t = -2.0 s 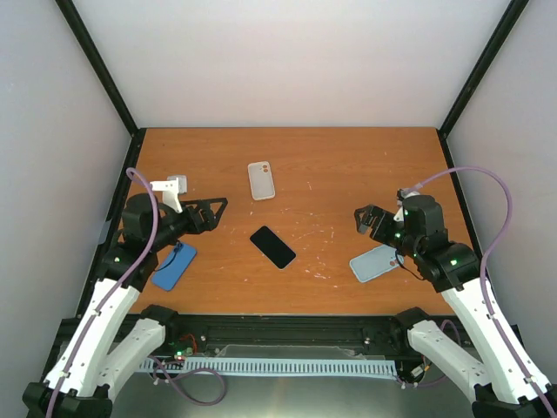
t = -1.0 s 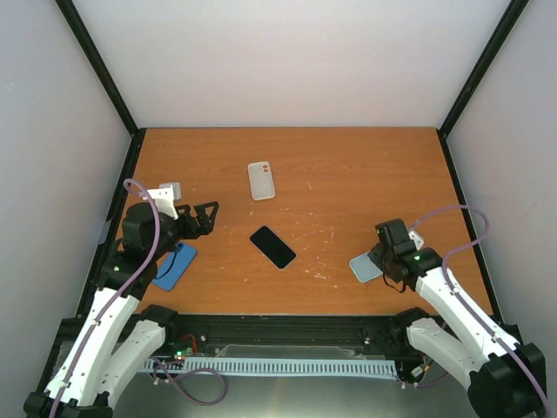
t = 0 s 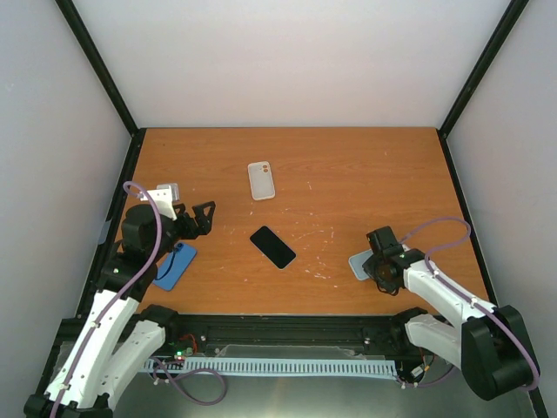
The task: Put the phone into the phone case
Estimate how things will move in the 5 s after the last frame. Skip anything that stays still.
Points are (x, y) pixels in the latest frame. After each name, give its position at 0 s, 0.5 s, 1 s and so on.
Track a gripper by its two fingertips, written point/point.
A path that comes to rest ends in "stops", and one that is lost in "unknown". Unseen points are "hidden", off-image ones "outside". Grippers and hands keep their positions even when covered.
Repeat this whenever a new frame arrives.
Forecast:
black phone: (272, 247) (272, 247) (272, 247) (272, 247) (272, 247) (272, 247) (273, 247) (274, 248) (283, 253) (275, 252) (269, 252)
light blue phone case: (374, 260) (361, 257) (324, 265) (314, 263) (314, 263) (314, 263) (314, 263) (314, 263) (320, 264) stops
robot's left gripper: (184, 206)/(213, 204) (184, 206)/(213, 204) (185, 206)/(214, 204) (185, 206)/(214, 204) (185, 206)/(214, 205) (181, 206)/(211, 204) (178, 206)/(208, 204) (184, 211)/(212, 205) (220, 234)/(234, 226) (239, 234)/(247, 227) (246, 235)/(249, 232)
robot's right gripper: (376, 272)/(378, 275) (369, 268)/(369, 268) (335, 270)/(336, 270) (311, 261)/(324, 260) (284, 245)/(309, 237) (260, 249)/(281, 235) (261, 250)/(281, 236) (263, 252)/(282, 239) (272, 256)/(291, 244) (260, 255)/(280, 245) (255, 254)/(275, 245)

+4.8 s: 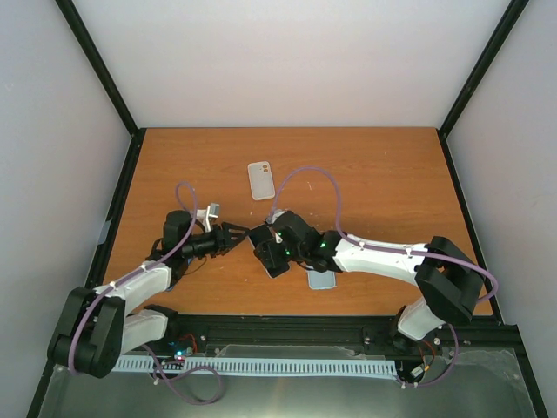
black phone: (269, 251) (270, 253) (271, 254) (272, 255) (273, 256) (277, 256) (296, 251) (315, 248) (320, 255) (320, 260) (316, 260)
robot's left gripper: (245, 236)/(249, 231) (249, 236)/(251, 233) (252, 234)/(253, 233) (256, 232)/(257, 232) (257, 234)/(257, 233) (257, 233)/(257, 233) (252, 234)/(259, 227) (252, 242)/(264, 233) (256, 246)/(270, 237) (276, 250)/(291, 241) (287, 251)/(299, 243)
robot's right gripper: (256, 252)/(275, 244) (256, 254)/(276, 245) (258, 254)/(278, 245) (279, 248)/(293, 241) (279, 251)/(288, 247) (279, 254)/(280, 253) (293, 253)/(293, 253) (322, 242)/(323, 243) (331, 254)/(332, 255) (326, 255)/(327, 256) (321, 256)/(322, 256)

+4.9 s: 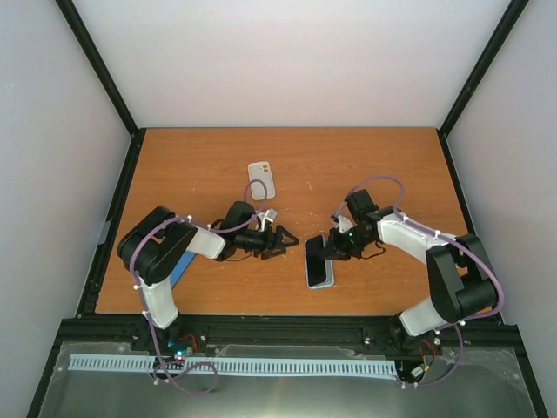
black phone: (316, 260) (316, 260) (320, 259) (324, 259) (324, 258) (316, 258) (308, 258) (304, 255) (304, 256) (305, 257) (302, 247)
light blue phone case: (319, 263) (318, 262) (321, 260) (324, 259) (324, 259) (316, 259) (309, 259) (305, 257) (306, 257) (306, 258) (302, 247)
robot's left gripper: (286, 251)/(299, 242) (294, 252)/(304, 246) (300, 253)/(306, 249) (299, 252)/(305, 248) (298, 252)/(305, 248) (301, 254)/(307, 251) (300, 253)/(306, 250) (296, 254)/(303, 250) (296, 255)/(304, 251) (296, 256)/(304, 251) (286, 258)/(297, 252)
robot's right gripper: (321, 256)/(322, 256) (320, 256)/(321, 256) (318, 254)/(329, 256) (319, 251)/(335, 254) (319, 253)/(339, 257) (309, 251)/(324, 259) (309, 250)/(321, 261) (307, 241)/(315, 252) (306, 245)/(313, 254) (311, 253)/(313, 254) (311, 248)/(312, 249)

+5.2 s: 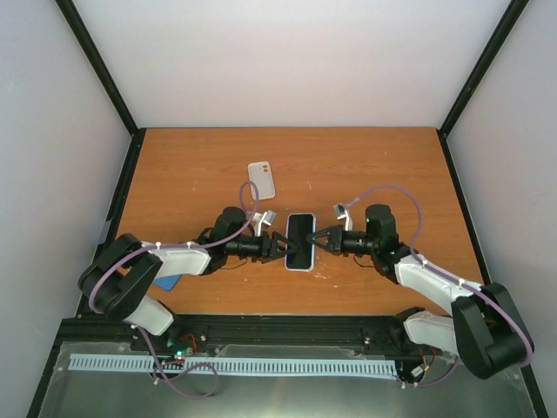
black phone: (300, 242) (300, 240) (301, 234) (301, 230) (299, 234) (297, 248) (297, 252) (297, 247) (298, 233) (295, 238) (290, 245)
light blue phone case: (300, 242) (300, 240) (301, 234) (301, 230) (299, 234) (297, 248) (297, 252) (297, 247) (298, 233) (295, 238) (290, 245)
robot's left gripper: (289, 252)/(297, 248) (292, 249)/(292, 249) (292, 243)/(293, 243) (293, 239)/(294, 239) (290, 245)/(291, 246) (287, 258)/(287, 259) (286, 260)/(287, 260) (287, 255)/(287, 256) (290, 242)/(291, 242) (281, 224)/(287, 227) (279, 216)/(282, 216)
robot's right gripper: (307, 238)/(308, 239) (306, 234)/(308, 236) (306, 246)/(310, 249) (309, 250)/(310, 250) (309, 242)/(314, 243) (307, 230)/(313, 229) (311, 228)/(312, 228) (309, 230)/(315, 229) (305, 244)/(307, 244) (303, 251)/(304, 251) (299, 258)/(299, 258)

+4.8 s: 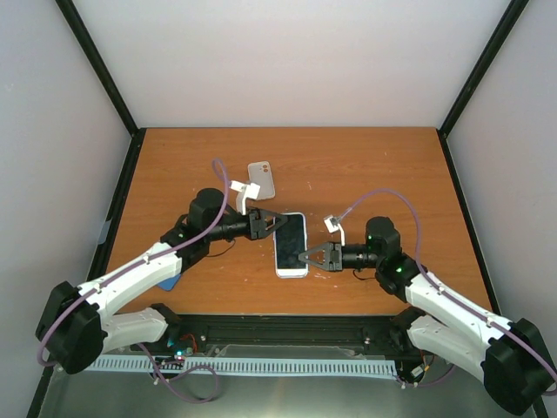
black phone: (291, 245) (290, 246) (315, 229) (326, 232) (332, 233) stops
light blue phone case: (291, 245) (290, 246) (315, 229) (326, 232) (332, 233) stops
blue phone: (174, 266) (174, 266) (174, 266) (174, 266) (174, 266) (174, 266) (183, 266) (209, 265) (224, 260) (228, 256) (228, 256)
robot's left gripper: (279, 216)/(285, 218) (271, 215)/(283, 217) (230, 223)/(258, 217) (170, 244)/(193, 223) (147, 262)/(163, 234) (139, 277)/(151, 247) (157, 271)/(167, 241) (195, 273)/(207, 244) (228, 273)/(244, 246) (209, 254)/(227, 229) (208, 272)/(224, 245)
robot's right gripper: (300, 257)/(300, 257) (298, 257)/(299, 257) (320, 238)/(322, 238) (334, 237)/(336, 239) (331, 231)/(350, 244) (333, 228)/(354, 241) (333, 223)/(354, 236) (334, 222)/(354, 235) (327, 225)/(348, 236) (304, 221)/(317, 225) (279, 190)/(287, 191)

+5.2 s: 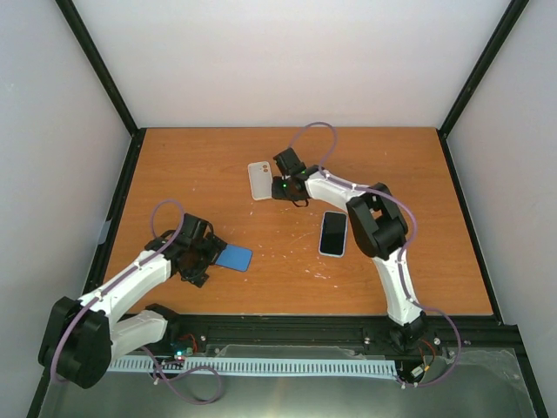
blue phone: (228, 256) (228, 256) (228, 256) (228, 256) (228, 256) (228, 256) (229, 256) (234, 250) (244, 236) (250, 237) (249, 235)
white phone case: (261, 180) (260, 179) (269, 192) (283, 230) (286, 234) stops
robot's left gripper: (207, 275)/(224, 247) (207, 275)/(224, 247) (209, 277)/(226, 250) (216, 274)/(231, 245) (216, 271)/(227, 243) (219, 271)/(229, 243) (222, 266)/(231, 244) (225, 264)/(235, 242) (241, 246)/(251, 223) (247, 247)/(257, 224) (249, 247)/(260, 220)
robot's right gripper: (275, 193)/(283, 194) (270, 190)/(277, 190) (281, 202)/(281, 202) (298, 242)/(298, 242) (295, 248)/(308, 248) (296, 236)/(315, 237) (299, 236)/(318, 236) (288, 239)/(304, 239) (271, 243)/(282, 242) (269, 242)/(273, 242) (270, 239)/(271, 239)

